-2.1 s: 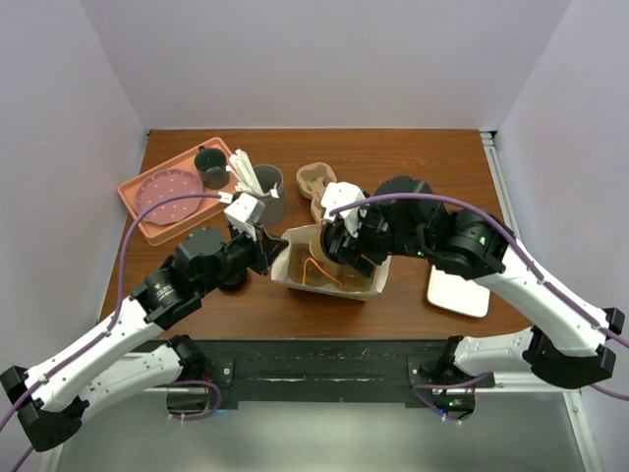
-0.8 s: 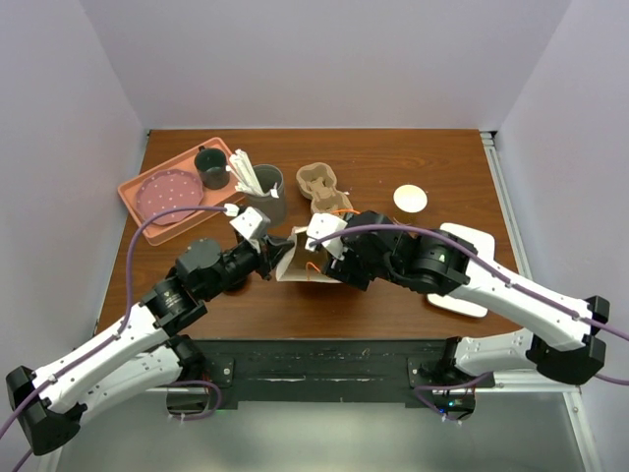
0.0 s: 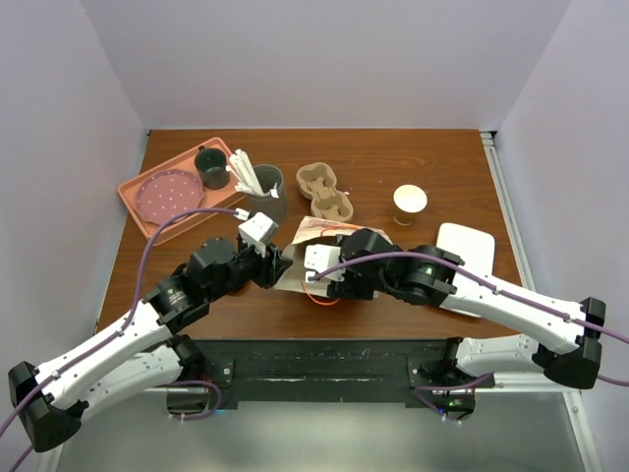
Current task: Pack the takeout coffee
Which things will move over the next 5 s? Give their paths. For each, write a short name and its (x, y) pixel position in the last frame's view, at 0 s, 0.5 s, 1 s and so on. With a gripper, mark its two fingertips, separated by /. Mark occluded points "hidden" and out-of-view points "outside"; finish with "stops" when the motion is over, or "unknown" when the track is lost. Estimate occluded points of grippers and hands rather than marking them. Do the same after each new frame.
robot's right gripper: (350, 280)/(354, 250) (351, 270)/(355, 241) (350, 271)/(354, 244) (340, 265)/(345, 238) (342, 261)/(347, 235) (342, 257)/(348, 231) (331, 250)/(339, 223) (320, 251)/(328, 226) (332, 249)/(339, 223) (345, 251)/(350, 225) (344, 253)/(346, 227)

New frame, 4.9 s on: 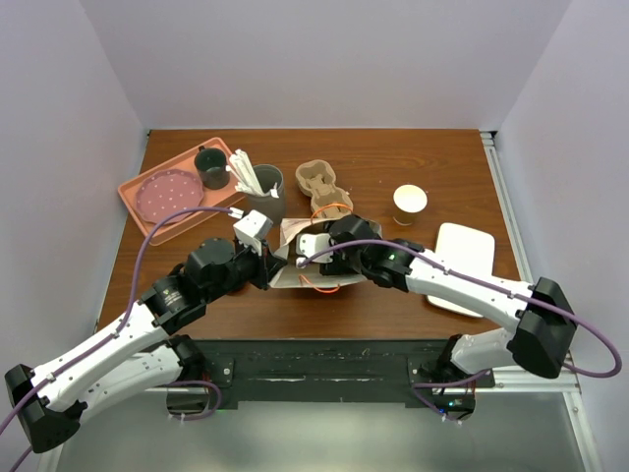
robot's right gripper: (345, 253)/(347, 227) (342, 249)/(344, 223) (338, 242)/(341, 214) (330, 263)/(330, 235) (329, 261)/(331, 234) (327, 252)/(329, 227) (332, 252)/(335, 226) (340, 255)/(342, 228) (348, 257)/(349, 230) stops

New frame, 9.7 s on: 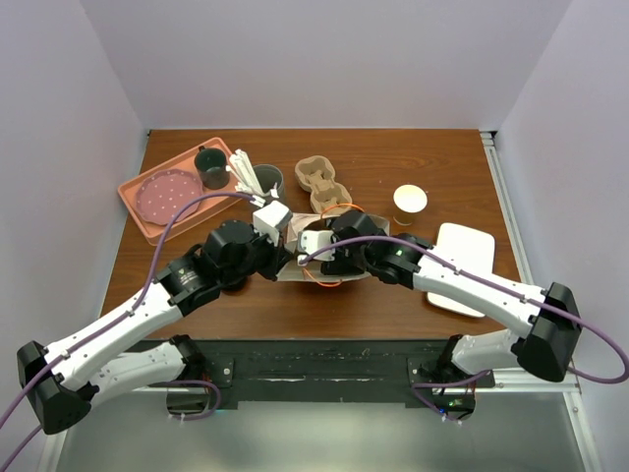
robot's right gripper: (345, 254)/(347, 227) (340, 260)/(341, 233) (337, 254)/(336, 228) (342, 261)/(341, 234) (353, 263)/(351, 236) (357, 264)/(356, 237) (357, 264)/(356, 238) (357, 265)/(356, 238) (359, 265)/(359, 238) stops

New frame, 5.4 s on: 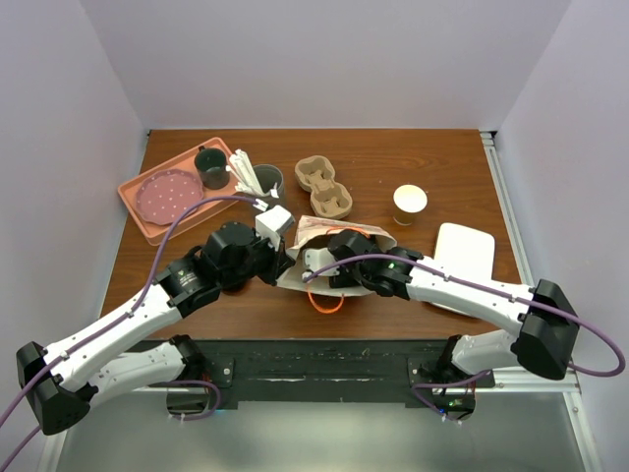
paper bag with orange handles: (337, 256) (337, 255) (338, 252) (339, 248) (338, 246) (337, 244) (336, 242) (336, 240) (336, 238) stops
robot's left gripper: (294, 261)/(294, 261) (294, 259)/(294, 259) (296, 251)/(297, 252) (298, 245)/(300, 247) (296, 244)/(301, 247) (287, 235)/(299, 242) (282, 220)/(297, 228) (281, 205)/(297, 214) (280, 200)/(296, 209) (274, 189)/(291, 198) (274, 181)/(293, 187)
robot's right gripper: (358, 264)/(357, 238) (357, 262)/(358, 236) (356, 258)/(358, 231) (355, 256)/(358, 224) (357, 246)/(362, 216) (356, 240)/(362, 216) (352, 226)/(362, 203) (356, 212)/(370, 190) (365, 203)/(383, 183) (365, 184)/(390, 166) (370, 194)/(394, 178)

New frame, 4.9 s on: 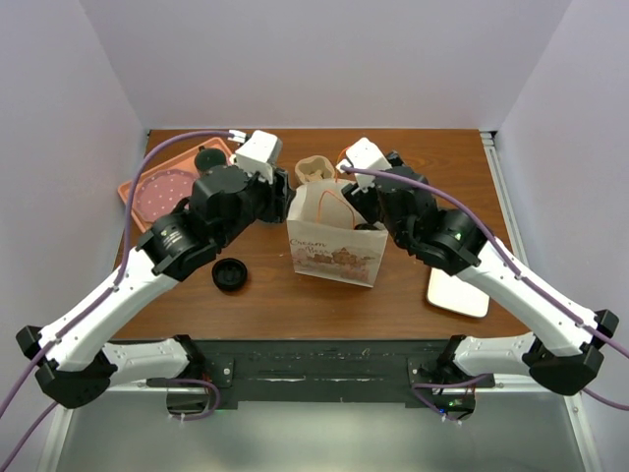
paper bag with orange handles: (337, 235) (338, 234) (339, 234) (339, 235) (341, 236) (345, 245) (349, 250) (351, 256) (350, 266) (349, 275) (350, 276)
coffee cup with black lid: (362, 243) (363, 243) (363, 243) (364, 244) (365, 245) (367, 249) (369, 253) (368, 254) (364, 256) (360, 258) hidden
robot's left gripper: (275, 183)/(294, 190) (278, 179)/(296, 183) (296, 192)/(301, 193) (301, 225)/(301, 225) (287, 191)/(295, 193) (284, 194)/(300, 199) (290, 228)/(304, 236) (293, 225)/(305, 236) (282, 216)/(297, 228) (288, 234)/(301, 242) (308, 245)/(321, 257)
robot's right gripper: (367, 192)/(391, 174) (368, 192)/(393, 186) (406, 194)/(419, 194) (395, 212)/(404, 212) (396, 216)/(396, 216) (400, 223)/(400, 223) (403, 231)/(403, 231) (405, 234)/(405, 234) (402, 231)/(402, 231) stops

